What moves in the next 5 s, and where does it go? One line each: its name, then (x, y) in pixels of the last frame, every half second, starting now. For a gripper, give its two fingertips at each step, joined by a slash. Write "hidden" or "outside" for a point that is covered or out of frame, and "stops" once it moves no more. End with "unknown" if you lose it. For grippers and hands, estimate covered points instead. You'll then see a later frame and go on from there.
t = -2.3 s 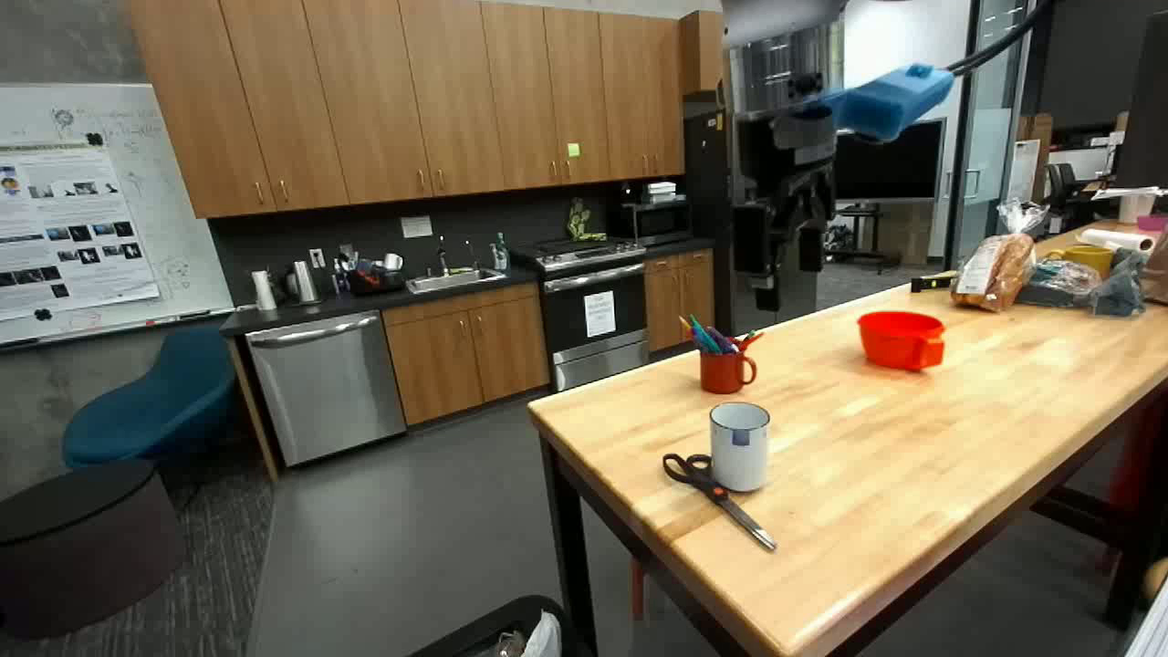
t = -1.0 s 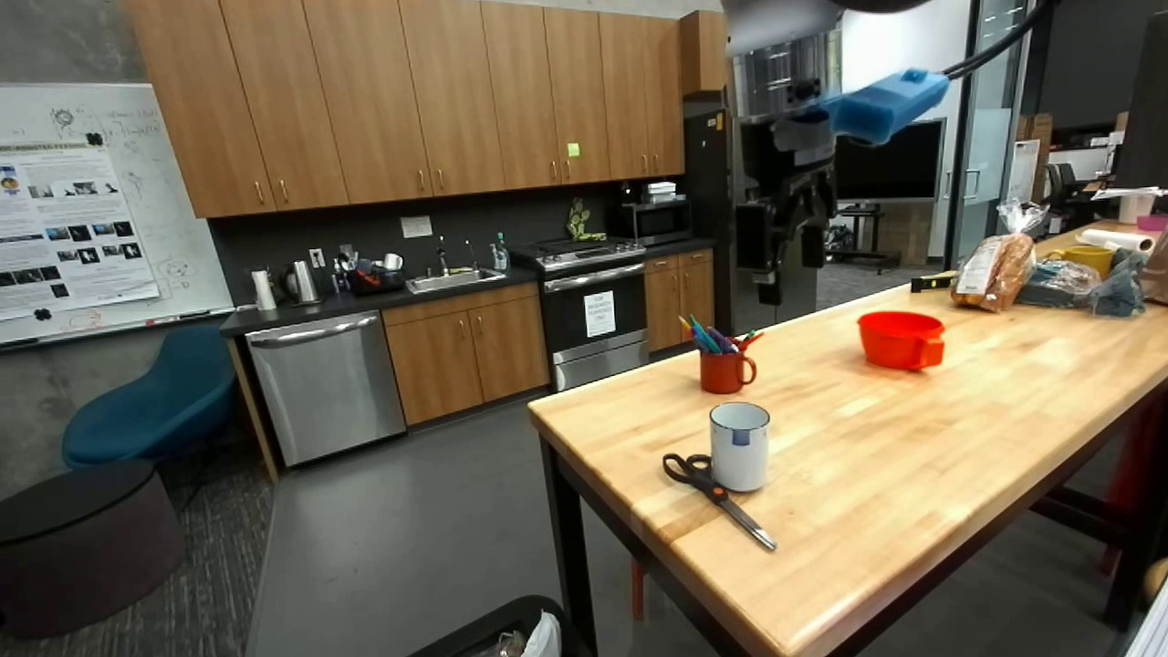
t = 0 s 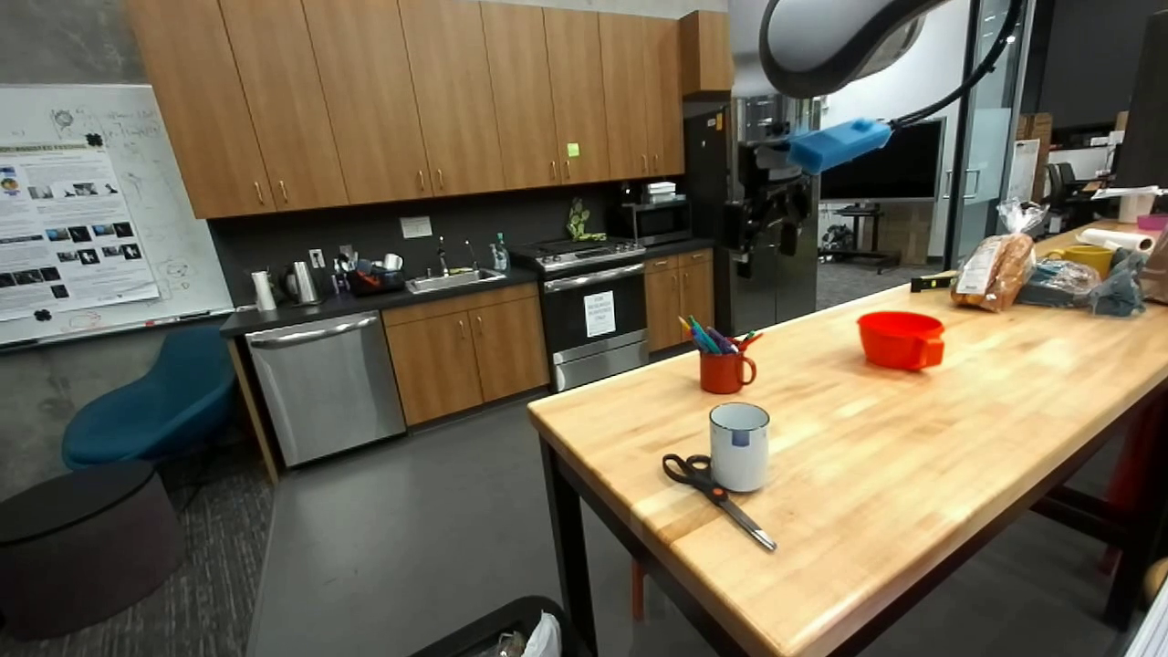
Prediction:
gripper: (786, 259)/(747, 280) (781, 257)/(743, 274) (787, 267)/(748, 283) (785, 268)/(746, 284) (785, 272)/(746, 287) (779, 291)/(743, 308) (769, 304)/(733, 320) (766, 320)/(731, 335) (766, 334)/(730, 349) (761, 347)/(736, 358) (749, 355)/(744, 357)

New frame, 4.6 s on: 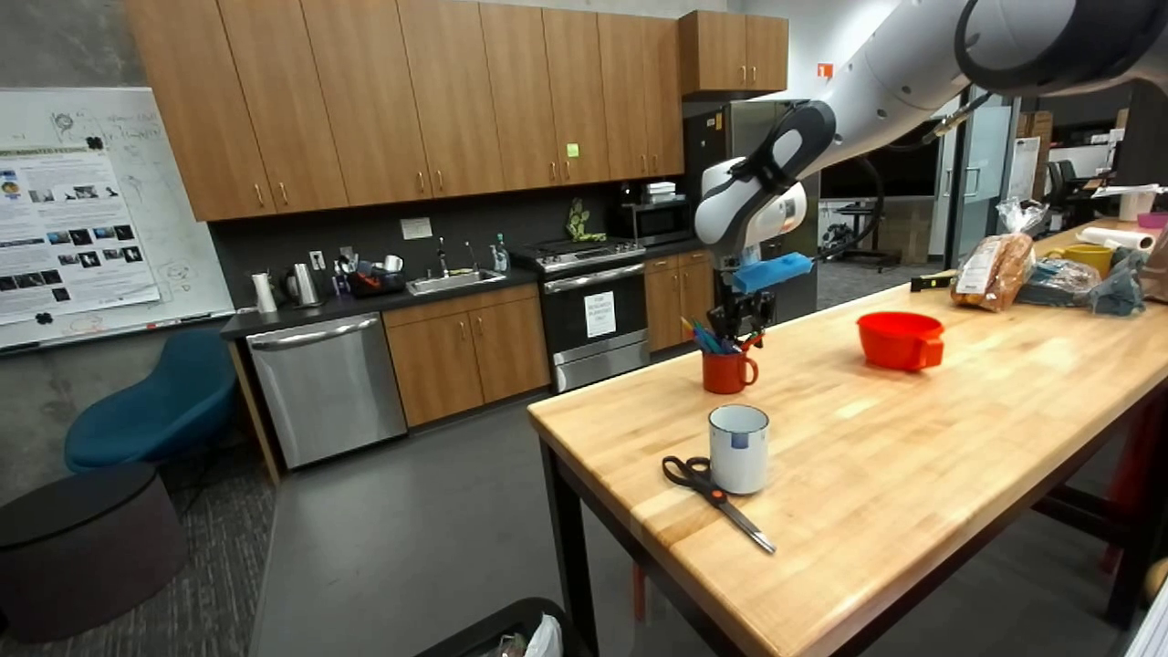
red mug: (728, 372) (730, 371) (740, 363) (758, 329) (798, 284) (839, 258) (873, 248) (896, 253) (920, 257) stops
purple pen: (726, 354) (728, 352) (736, 344) (755, 311) (794, 266) (835, 240) (869, 230) (891, 236) (914, 241) stops
red pen: (739, 354) (741, 352) (751, 344) (773, 311) (815, 263) (857, 236) (890, 226) (912, 230) (934, 234) stops
blue and white pen: (717, 352) (719, 350) (727, 344) (745, 309) (785, 264) (826, 238) (860, 229) (882, 235) (905, 241) stops
teal pen: (714, 347) (715, 345) (721, 339) (740, 304) (780, 257) (820, 232) (854, 223) (877, 229) (900, 235) stops
orange pencil: (708, 347) (710, 345) (716, 340) (738, 305) (778, 259) (818, 232) (852, 223) (873, 229) (894, 235) stops
gripper: (758, 349)/(737, 357) (749, 355)/(744, 357) (757, 347)/(753, 348) (779, 318)/(775, 319) (820, 272)/(816, 272) (864, 241)/(860, 241) (903, 233)/(898, 233) (933, 232)/(928, 233) (944, 242)/(939, 242) stops

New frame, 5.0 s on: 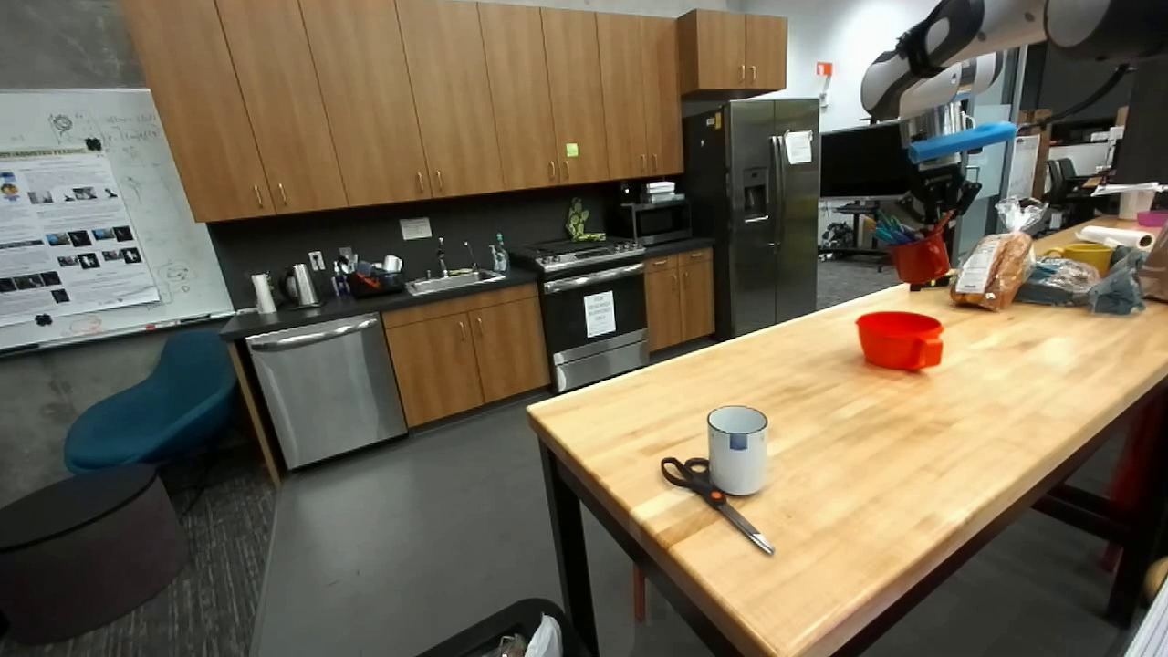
red mug: (920, 261) (918, 261) (918, 263) (918, 263) (919, 264) (929, 266) (960, 269) (985, 286) (993, 304) (976, 297) (960, 290)
purple pen: (912, 245) (911, 245) (911, 246) (911, 246) (912, 247) (919, 250) (946, 258) (968, 277) (972, 295) (955, 289) (938, 283)
red pen: (934, 237) (933, 237) (933, 239) (933, 239) (933, 241) (939, 246) (964, 252) (983, 272) (983, 291) (966, 287) (949, 283)
blue and white pen: (905, 245) (903, 245) (903, 246) (903, 246) (904, 248) (912, 252) (939, 259) (963, 279) (967, 297) (950, 292) (933, 287)
teal pen: (898, 239) (898, 239) (898, 241) (898, 241) (898, 242) (905, 247) (933, 255) (955, 274) (959, 291) (942, 285) (925, 279)
orange pencil: (894, 239) (892, 239) (892, 241) (892, 241) (893, 243) (902, 249) (930, 258) (953, 277) (958, 293) (940, 288) (922, 283)
gripper: (944, 244)/(939, 245) (943, 246)/(938, 247) (943, 247)/(938, 248) (943, 247)/(938, 248) (942, 248)/(937, 249) (949, 249)/(944, 250) (980, 245)/(975, 247) (1005, 264)/(1001, 267) (1006, 281)/(1002, 283) (983, 275)/(979, 277) (970, 266)/(966, 269)

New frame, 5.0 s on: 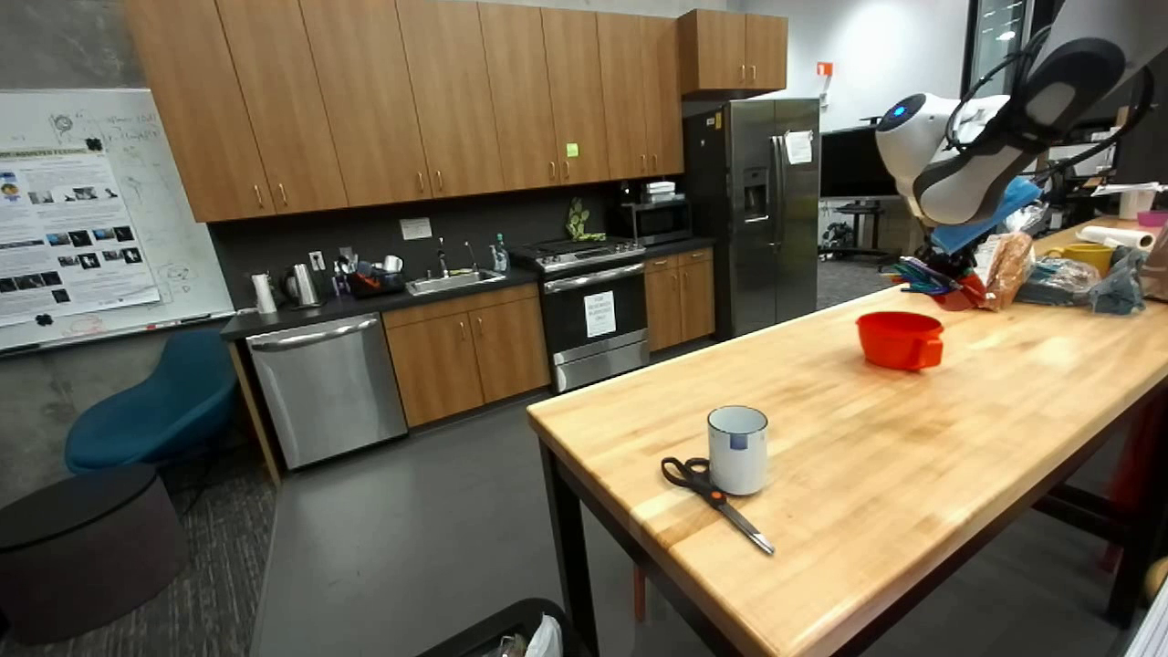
red mug: (960, 290) (953, 288) (945, 287) (941, 283) (936, 279) (937, 275) (961, 272) (975, 273) (973, 282) (969, 290) (957, 297)
purple pen: (938, 283) (930, 286) (922, 288) (916, 285) (911, 282) (912, 279) (935, 279) (949, 283) (944, 294) (939, 308) (979, 344)
red pen: (949, 283) (939, 286) (929, 288) (924, 286) (920, 283) (921, 281) (944, 281) (958, 284) (953, 295) (948, 308) (966, 349)
blue and white pen: (933, 287) (925, 289) (918, 292) (913, 288) (908, 284) (908, 281) (931, 281) (945, 285) (940, 296) (935, 310) (939, 338)
teal pen: (925, 279) (918, 283) (911, 287) (905, 283) (900, 280) (901, 278) (924, 279) (938, 283) (932, 294) (926, 306) (920, 322)
orange pencil: (922, 283) (914, 285) (907, 287) (902, 283) (897, 279) (897, 276) (921, 277) (933, 282) (924, 295) (915, 308) (906, 322)
gripper: (970, 266)/(966, 269) (966, 263)/(962, 266) (952, 268)/(948, 271) (944, 267)/(939, 270) (942, 257)/(937, 260) (940, 255)/(935, 258) (965, 246)/(961, 248) (988, 251)/(984, 254) (988, 260)/(983, 263) (975, 262)/(972, 266) (977, 261)/(973, 265)

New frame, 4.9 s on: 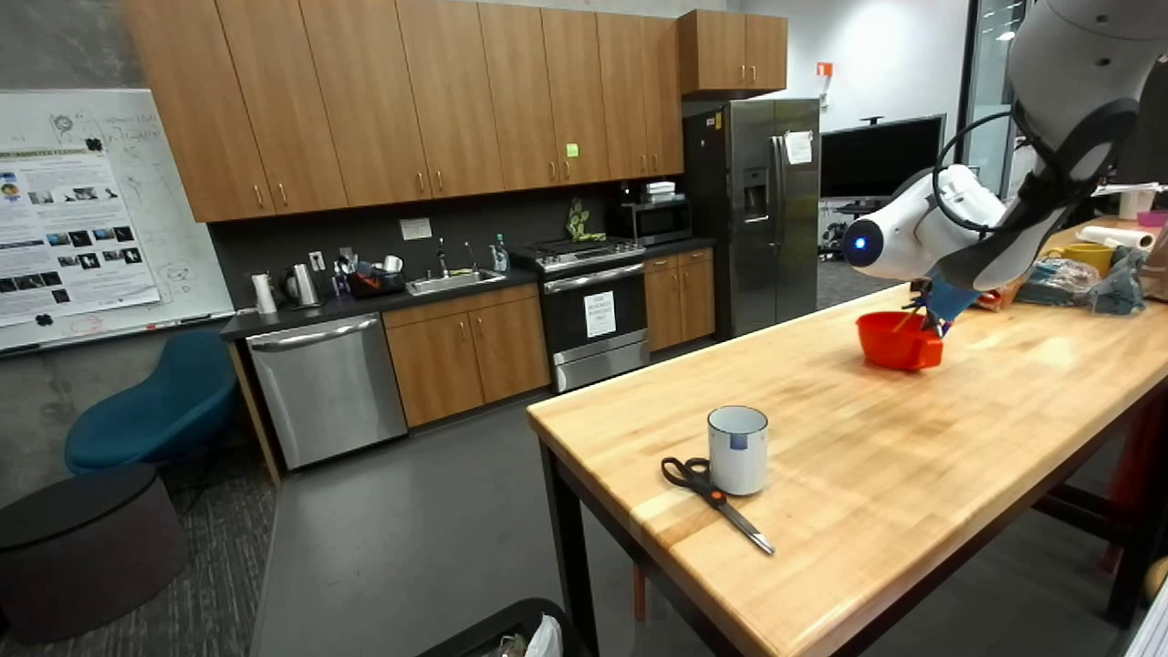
red mug: (960, 296) (950, 299) (934, 306) (919, 313) (903, 319) (885, 317) (860, 332) (901, 389) (942, 445) (964, 459) (957, 457)
purple pen: (938, 327) (1092, 390) (1102, 394) stops
red pen: (945, 328) (1022, 407) hidden hidden hidden hidden hidden hidden hidden hidden hidden
blue and white pen: (933, 328) (958, 364) (961, 367) (961, 368) (962, 369) (971, 380) stops
teal pen: (922, 319) (917, 330) (917, 333) (917, 335) (918, 338) (931, 345) stops
orange pencil: (909, 319) (899, 328) (897, 330) (897, 331) (896, 332) (894, 341) stops
gripper: (977, 262)/(973, 265) (969, 261)/(965, 264) (943, 262)/(940, 265) (936, 263)/(932, 266) (934, 301)/(929, 304) (903, 299)/(899, 302) (876, 315)/(872, 318) (891, 368)/(888, 372) (937, 416)/(936, 420) (957, 434)/(958, 437) (942, 429)/(944, 432)

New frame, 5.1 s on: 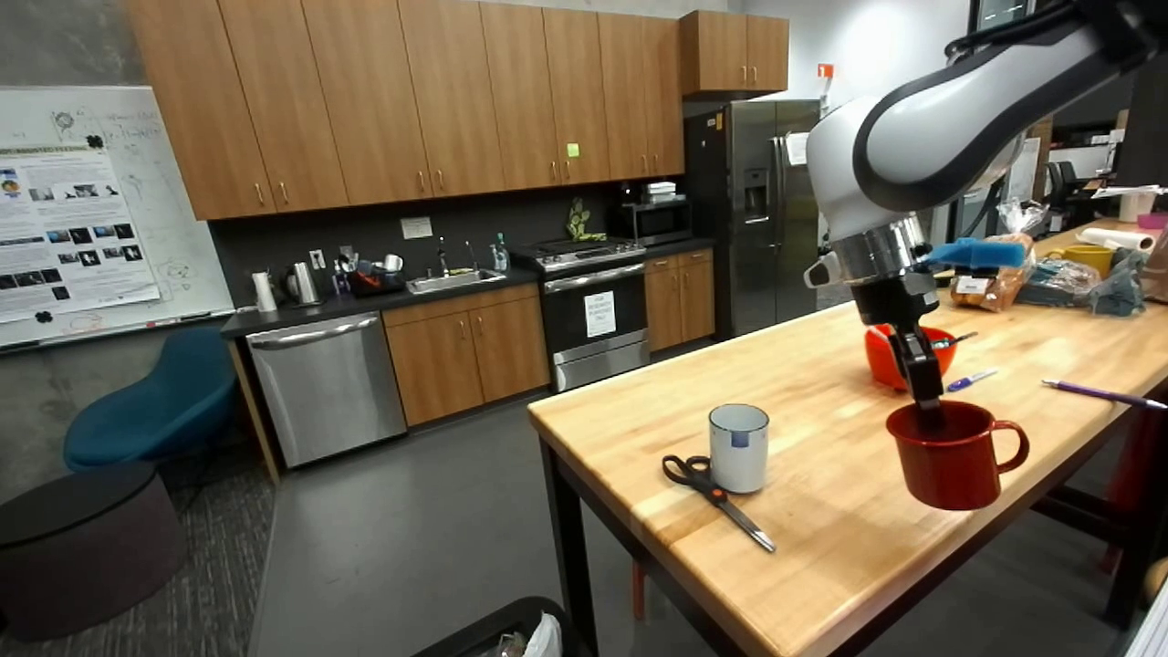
red mug: (951, 454) (889, 441) (812, 436) (780, 434) (810, 415) (874, 434) (903, 458) (895, 470) (883, 474) stops
white mug with blue rim: (739, 447) (739, 447) (739, 447) (720, 437) stops
gripper: (934, 428)/(936, 431) (876, 417)/(878, 420) (802, 410)/(803, 413) (767, 408)/(769, 412) (787, 378)/(789, 382) (868, 408)/(870, 413) (890, 432)/(893, 436) (883, 444)/(885, 447) (867, 445)/(868, 448) stops

